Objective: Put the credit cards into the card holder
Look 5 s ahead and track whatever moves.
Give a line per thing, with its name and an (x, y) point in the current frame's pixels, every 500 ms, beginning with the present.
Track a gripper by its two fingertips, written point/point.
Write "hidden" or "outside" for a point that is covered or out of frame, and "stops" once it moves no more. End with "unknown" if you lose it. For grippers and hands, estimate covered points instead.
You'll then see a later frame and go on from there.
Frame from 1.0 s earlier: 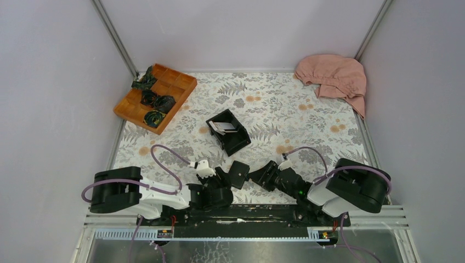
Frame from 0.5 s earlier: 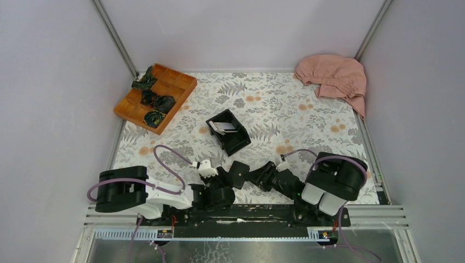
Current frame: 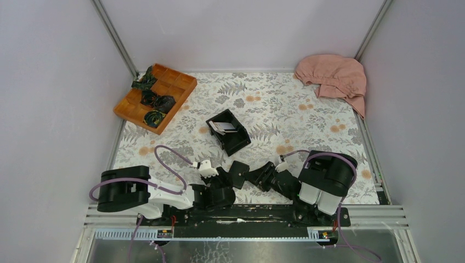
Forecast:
robot's left gripper: (223, 176)/(231, 174) (223, 176)/(231, 174) (224, 176)/(231, 174) (225, 176)/(231, 174) (225, 176)/(231, 174) (225, 176)/(231, 174) (225, 176)/(231, 174) (225, 176)/(231, 174) (225, 176)/(231, 174) (222, 176)/(231, 174) (215, 165)/(227, 162)
robot's right gripper: (244, 173)/(248, 178) (245, 173)/(248, 177) (246, 172)/(249, 176) (242, 172)/(245, 176) (240, 172)/(243, 175) (239, 172)/(242, 175) (238, 171)/(241, 175) (236, 172)/(239, 175) (237, 172)/(239, 175) (239, 171)/(246, 176) (256, 161)/(268, 164)

